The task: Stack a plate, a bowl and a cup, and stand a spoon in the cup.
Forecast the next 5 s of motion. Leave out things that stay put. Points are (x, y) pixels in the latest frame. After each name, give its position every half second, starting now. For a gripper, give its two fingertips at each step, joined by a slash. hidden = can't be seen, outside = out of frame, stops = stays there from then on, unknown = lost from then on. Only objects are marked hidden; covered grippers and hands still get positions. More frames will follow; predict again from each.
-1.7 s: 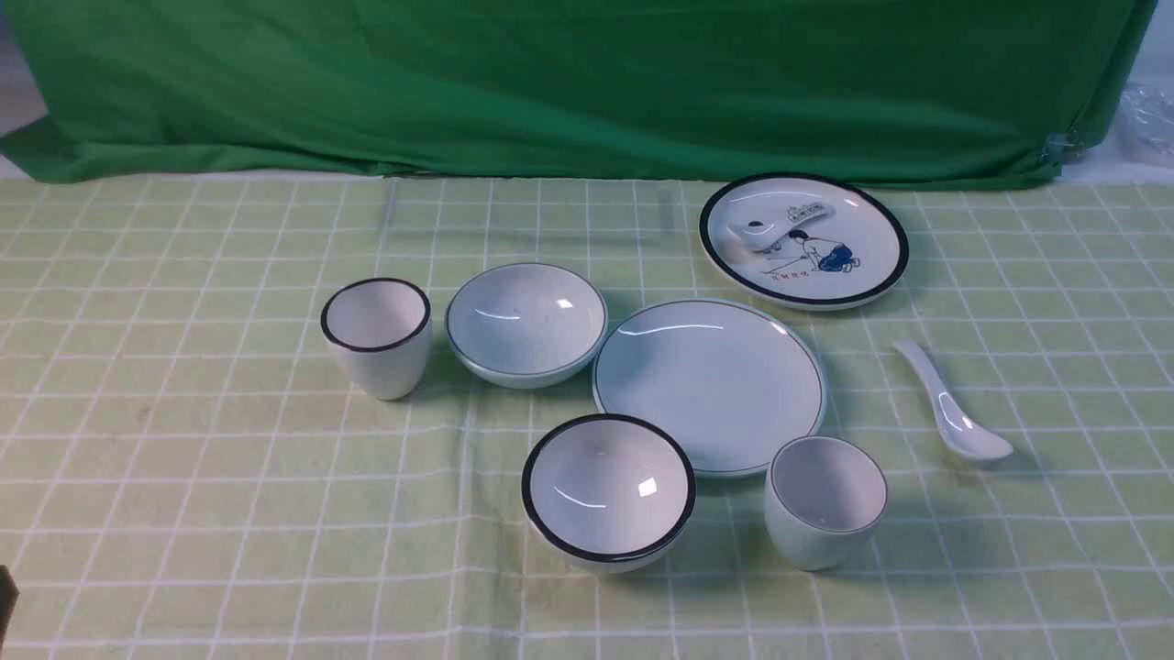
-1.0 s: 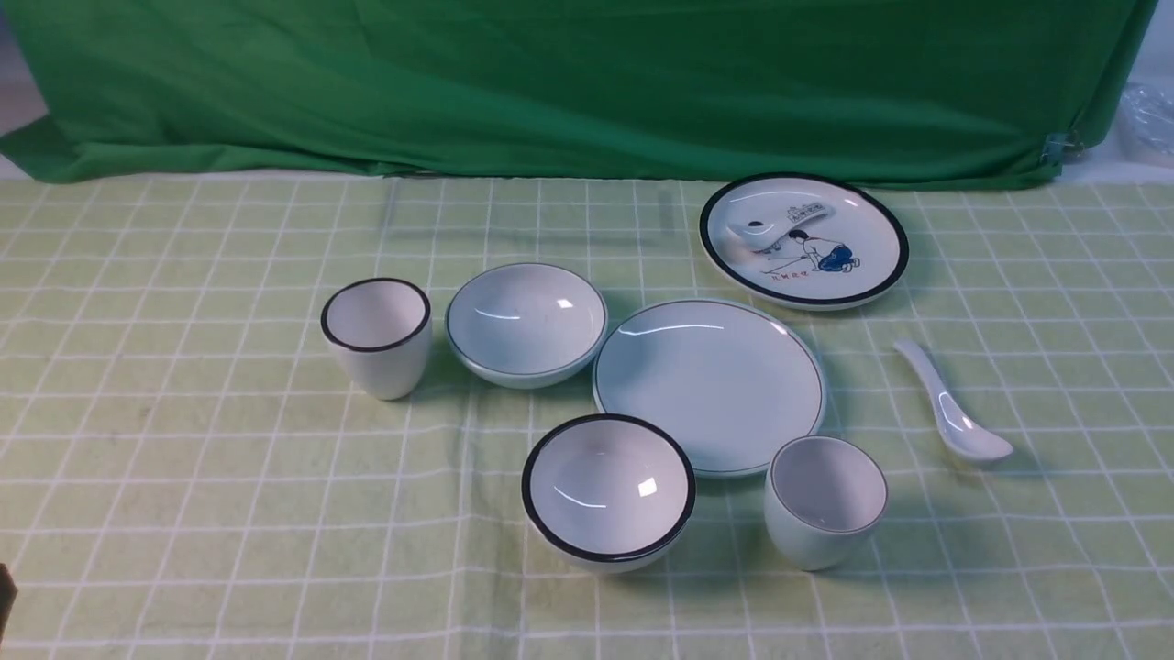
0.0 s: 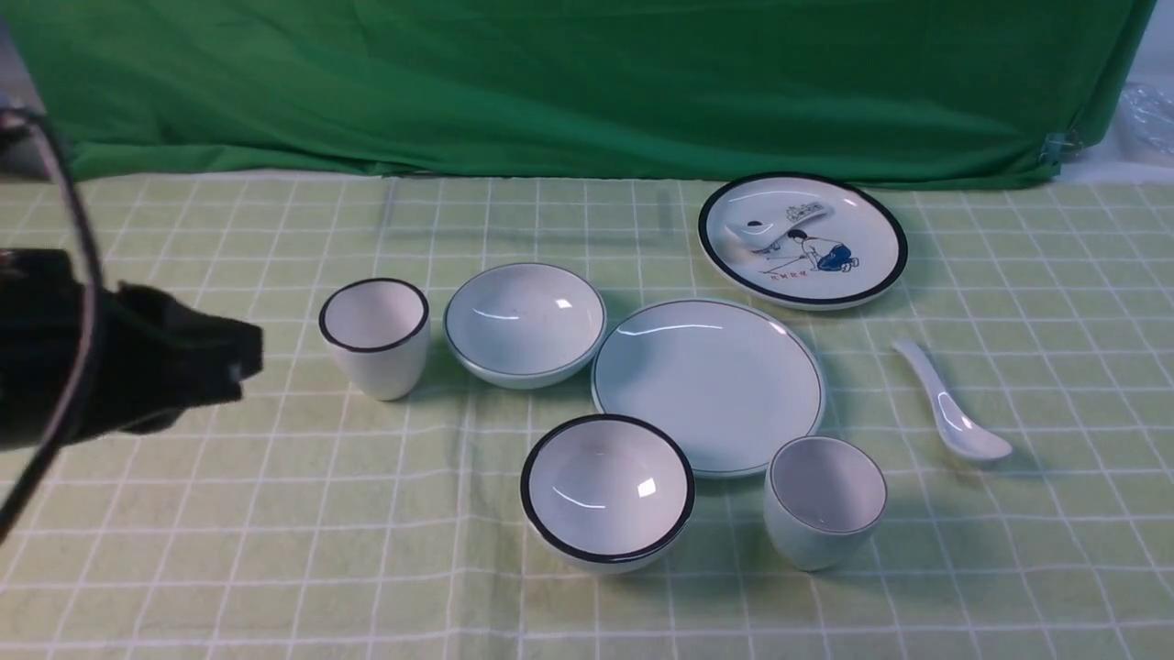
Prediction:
pale blue shallow bowl: (526, 325) (526, 325) (526, 325) (524, 322) (576, 323) (697, 343) (706, 352) stops
pale blue cup: (825, 502) (825, 502) (825, 502) (825, 502) (825, 502) (825, 502) (825, 502) (825, 502) (829, 505) (829, 484) (743, 317)
robot's left gripper: (245, 341)/(249, 342) (518, 312)/(521, 314) (575, 313)/(597, 336) (553, 355)/(574, 385) (600, 285)/(602, 289) (734, 395)/(736, 400) (739, 397)/(748, 417) (696, 217)/(725, 248) (432, 325)/(433, 326) (385, 351)/(386, 352) (382, 347)/(382, 348)
robot's right gripper: outside outside outside outside outside outside outside (1050, 559)/(1108, 530) (769, 516)/(815, 483) (794, 527)/(804, 520) (693, 332)/(703, 327)

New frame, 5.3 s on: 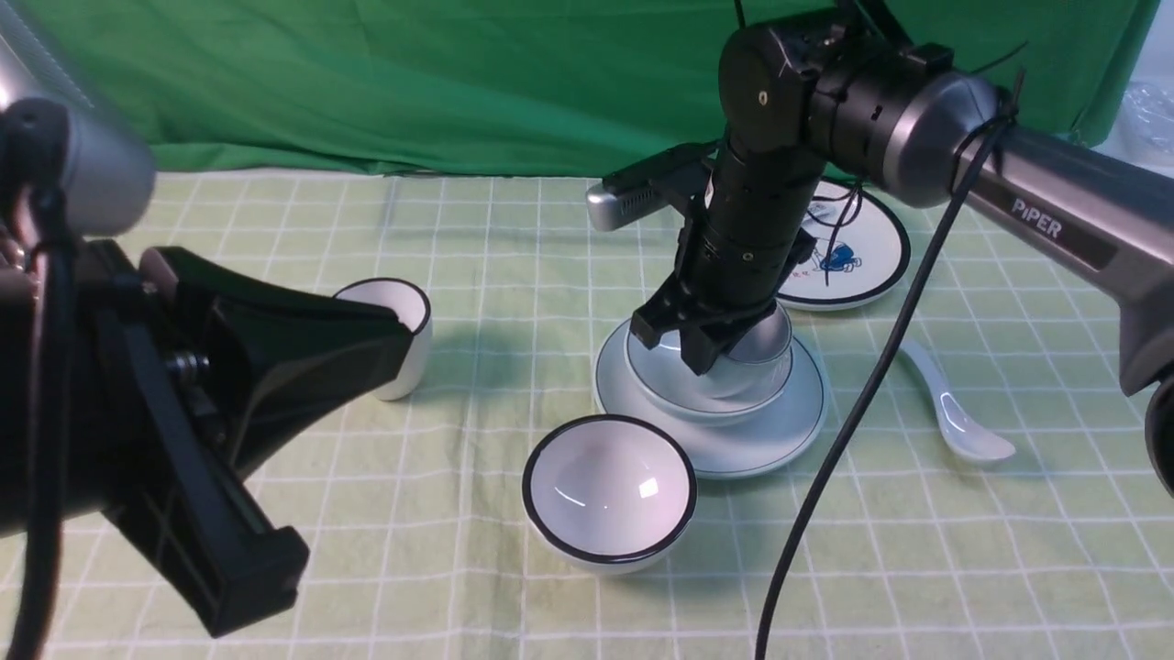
pale blue cup: (737, 343) (719, 339) stops
plain ceramic spoon: (954, 407) (954, 407) (955, 407) (961, 404) (923, 369) (810, 294) (717, 239) (708, 267) (703, 284) stops
robot's left gripper: (386, 340)/(387, 341) (385, 329)/(386, 330) (391, 299)/(392, 299) (426, 296)/(427, 297) (419, 310)/(420, 311) (418, 312)/(419, 313) (418, 312)/(419, 313) (394, 302)/(395, 302) (216, 473)/(217, 474) (304, 653)/(305, 654) outside
robot's right gripper: (693, 361)/(702, 355) (683, 291)/(739, 262) (924, 380)/(981, 376) (900, 386)/(937, 382) (905, 280)/(926, 278) (728, 171)/(752, 166) (706, 203)/(727, 201) (698, 198)/(754, 191) (939, 403)/(944, 401) (1028, 465)/(1034, 462) outside

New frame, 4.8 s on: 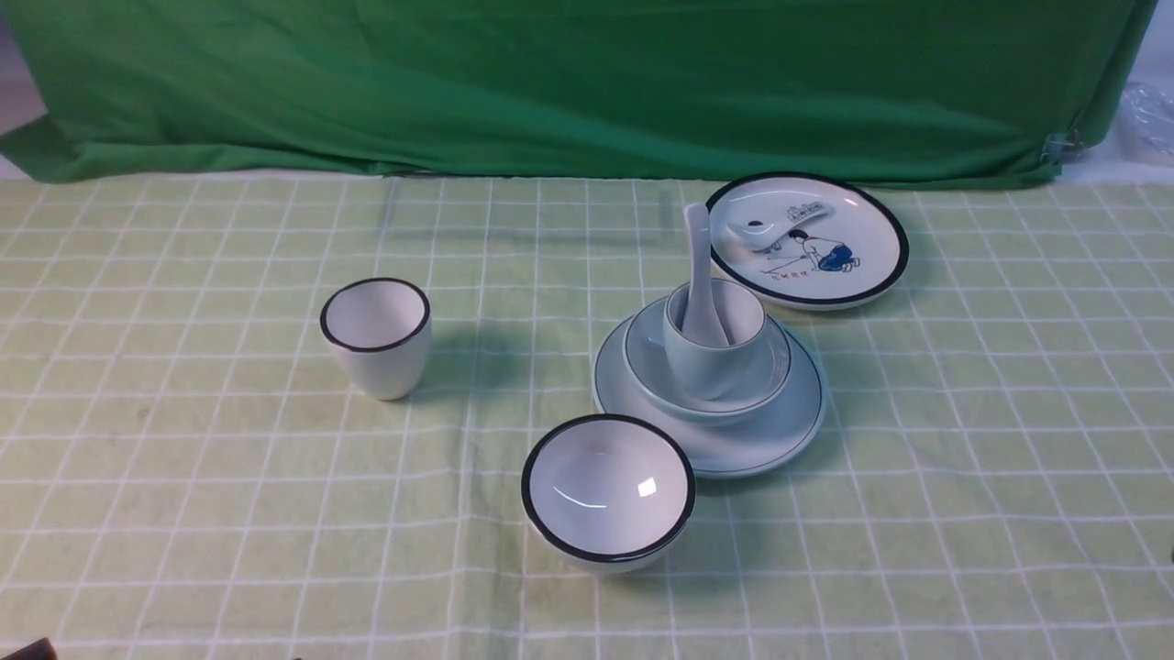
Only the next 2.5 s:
robot's left gripper: outside outside outside outside (6, 584)/(8, 584) (6, 584)/(7, 584)

